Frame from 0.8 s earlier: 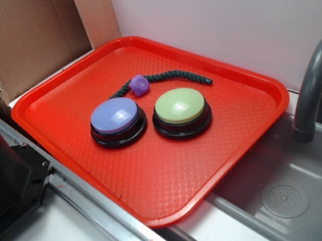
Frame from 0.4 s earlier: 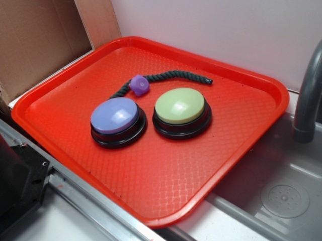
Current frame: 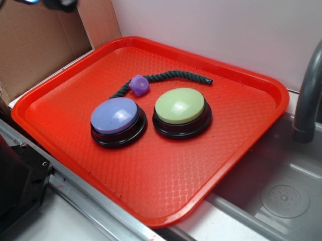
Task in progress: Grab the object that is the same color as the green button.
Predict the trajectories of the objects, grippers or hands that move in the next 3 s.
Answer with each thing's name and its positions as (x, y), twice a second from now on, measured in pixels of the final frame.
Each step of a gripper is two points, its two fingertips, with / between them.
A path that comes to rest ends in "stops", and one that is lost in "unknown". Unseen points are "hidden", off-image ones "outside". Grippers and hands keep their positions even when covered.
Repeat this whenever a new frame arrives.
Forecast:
dark green rope: (158, 78) (158, 78) (157, 77) (157, 77) (157, 77) (136, 64) (101, 40)
small purple toy: (139, 85) (139, 85) (139, 85) (139, 86) (139, 86) (137, 88) (134, 92)
robot's right gripper: (35, 5)/(65, 10) (108, 34)/(138, 45) (137, 61)/(164, 73) (143, 70)/(168, 81) (151, 76)/(167, 82) (153, 79)/(160, 82) (118, 44)/(127, 46)

